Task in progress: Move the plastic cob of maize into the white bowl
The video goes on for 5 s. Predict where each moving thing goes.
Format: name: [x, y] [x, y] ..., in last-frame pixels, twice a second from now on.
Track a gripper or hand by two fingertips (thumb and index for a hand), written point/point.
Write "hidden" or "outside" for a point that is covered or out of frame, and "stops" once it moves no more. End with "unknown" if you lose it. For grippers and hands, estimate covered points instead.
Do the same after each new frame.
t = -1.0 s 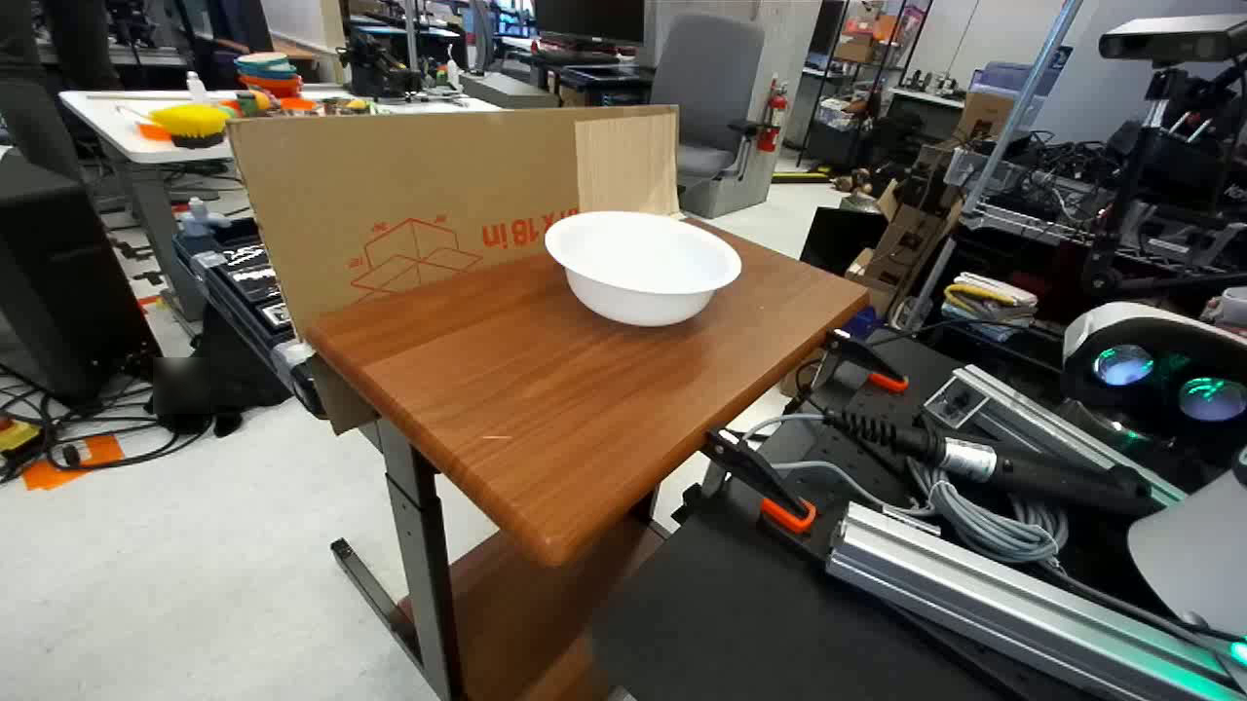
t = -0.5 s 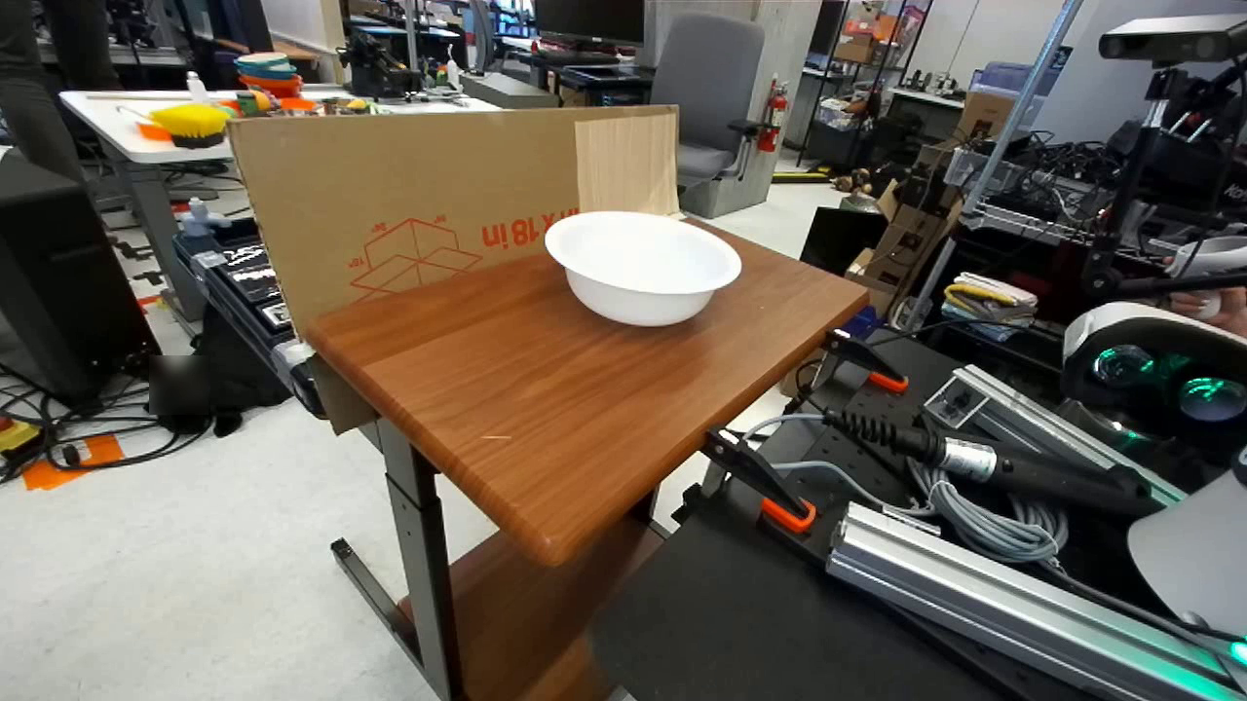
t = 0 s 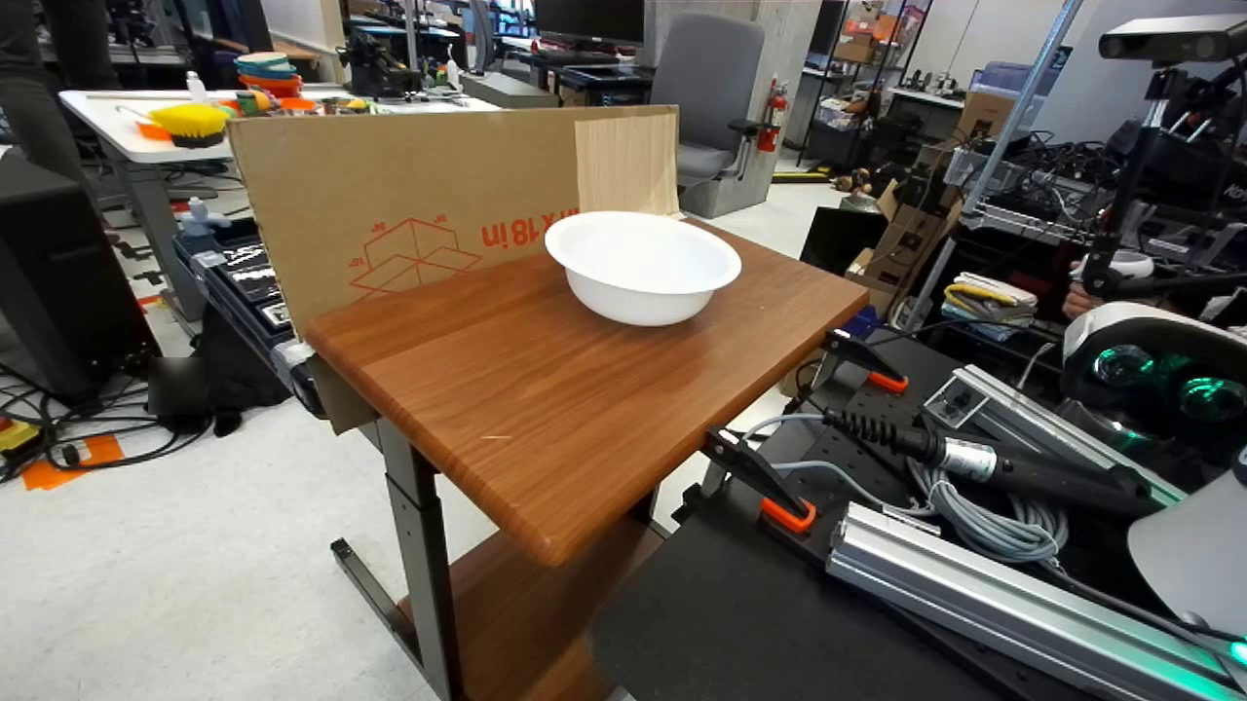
yellow plastic corn cob: hidden hidden hidden hidden hidden hidden [697, 215] [686, 144] [675, 73] [648, 105] [646, 211]
operator's hand: [1089, 278]/[1066, 298] [1016, 330]/[991, 340] outside outside outside outside outside outside [1000, 374]/[980, 384] outside outside
gripper: outside outside [776, 96]/[735, 104] [737, 182]/[697, 196] [743, 214]/[704, 230] [737, 222]/[696, 240] [721, 236]/[692, 249] [711, 179]/[696, 184] [705, 63]/[689, 65] [653, 97]/[638, 99] [658, 223]/[644, 230]

